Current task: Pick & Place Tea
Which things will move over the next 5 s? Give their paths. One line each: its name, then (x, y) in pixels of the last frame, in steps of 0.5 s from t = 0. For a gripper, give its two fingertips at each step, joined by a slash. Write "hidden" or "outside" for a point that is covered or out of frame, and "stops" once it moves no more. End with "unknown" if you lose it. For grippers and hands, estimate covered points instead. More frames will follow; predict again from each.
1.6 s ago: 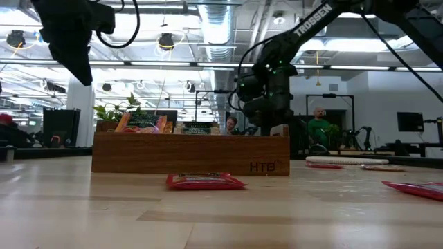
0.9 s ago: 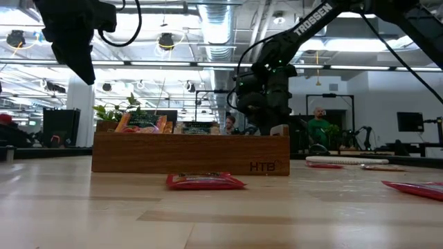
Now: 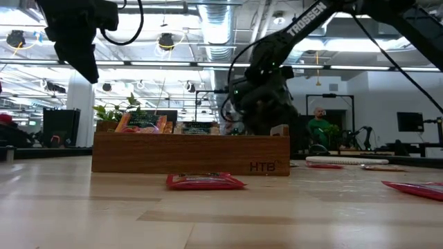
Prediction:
tan tea packet: (279, 165) (279, 165) (279, 165) (278, 165) (278, 165) hidden hidden hidden (247, 102) (240, 79) (232, 63)
robot's left gripper: (97, 83)/(97, 79) (98, 83)/(98, 78) (98, 83)/(98, 78) (99, 82)/(99, 77) (99, 82)/(99, 77) (99, 82)/(99, 77) (102, 80)/(103, 75) (104, 79)/(104, 74) (112, 73)/(113, 66) (112, 71)/(115, 61) (165, 31)/(169, 14)
robot's right gripper: (280, 151)/(288, 158) (276, 145)/(285, 149) (270, 153)/(283, 158) (278, 161)/(288, 164) (280, 163)/(289, 165) (284, 164)/(287, 164) (270, 152)/(270, 152) (272, 134)/(272, 134) (257, 98)/(257, 98) (248, 64)/(248, 64) (241, 49)/(241, 49)

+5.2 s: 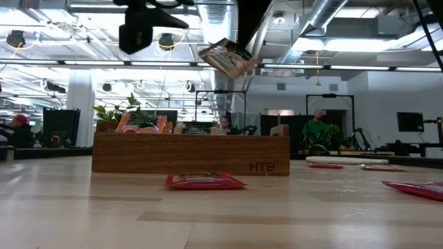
tan tea packet: (228, 58) (243, 52) (241, 55) (238, 51) (232, 53) (232, 53) (233, 54) (234, 54) (237, 58) (238, 60) (235, 64)
robot's left gripper: (190, 23)/(194, 3) (192, 18)/outside (174, 48)/(175, 30) (200, 22)/(200, 1) (219, 28)/(221, 6) (222, 40)/(224, 19) (223, 49)/(227, 30) (223, 51)/(225, 41) (225, 43)/(225, 43) (221, 40)/(221, 39) (213, 45)/(216, 28)
robot's right gripper: (242, 47)/(242, 47) (252, 40)/(252, 40) (249, 43)/(249, 43) (247, 39)/(247, 39) (240, 41)/(240, 41) (239, 43)/(239, 43) (239, 44)/(239, 44) (239, 45)/(239, 45) (236, 45)/(236, 45) stops

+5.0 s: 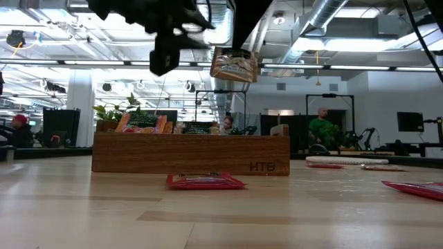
tan tea packet: (235, 64) (236, 64) (239, 65) (240, 64) (240, 60) (243, 54) (229, 97) (204, 174) stops
red tea packet: (206, 181) (206, 181) (206, 181) (206, 181) (206, 181) (206, 181) (202, 183) (197, 185) stops
robot's left gripper: (213, 45)/(216, 28) (218, 50)/(222, 32) (221, 54)/(225, 37) (221, 59)/(226, 42) (223, 54)/(227, 37) (224, 54)/(228, 37) (225, 49)/(229, 32) (207, 52)/(210, 31) (139, 72)/(143, 49) (76, 55)/(79, 31) outside
robot's right gripper: (235, 47)/(235, 47) (234, 48)/(234, 48) (238, 49)/(238, 49) (242, 47)/(242, 47) (240, 46)/(240, 46) (233, 36)/(233, 36) (233, 36)/(233, 36) (253, 36)/(253, 36) (278, 11)/(278, 11) outside outside

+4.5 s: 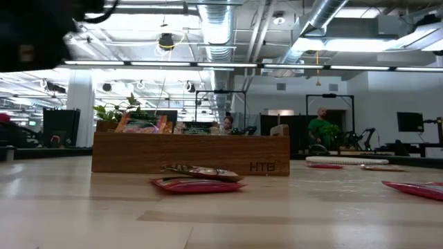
tan tea packet: (204, 173) (204, 173) (204, 173) (204, 173) (204, 173) (204, 173) (204, 173) (204, 173) (215, 175) (239, 180) (241, 179)
red tea packet: (197, 185) (197, 185) (197, 185) (197, 185) (197, 185) (197, 185) (197, 185) (197, 185) (204, 187) (229, 193) (230, 193)
robot's left gripper: (76, 55)/(79, 31) outside outside outside outside outside outside stops
robot's right gripper: outside outside outside/(179, 6) (190, 117)/(202, 123) (192, 122)/(207, 130) (171, 125)/(190, 134) (173, 128)/(192, 134) (184, 148)/(204, 152) (185, 186)/(209, 189) (202, 172)/(227, 176) (256, 130)/(278, 132)

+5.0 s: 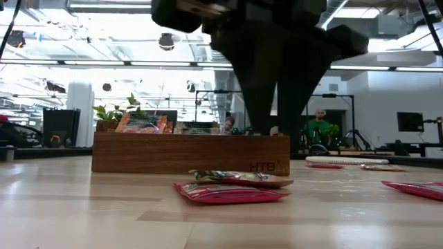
tan tea packet: (241, 179) (238, 181) (235, 183) (233, 183) (232, 176) (226, 139) (215, 84) (205, 28) hidden hidden hidden
red tea packet: (230, 193) (224, 194) (218, 195) (212, 197) (212, 197) (215, 197) (221, 196) (226, 195) stops
robot's right gripper: (256, 130)/(278, 132) (230, 142)/(251, 143) (232, 159)/(254, 159) (247, 214)/(268, 210) (258, 207)/(259, 207) (254, 151)/(254, 151) (227, 24)/(227, 24) (214, 27)/(214, 27) outside outside outside

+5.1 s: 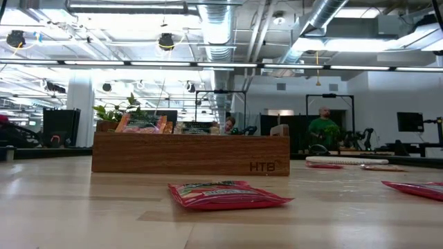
tan tea packet: hidden hidden hidden hidden hidden hidden (177, 10) (201, 135) stops

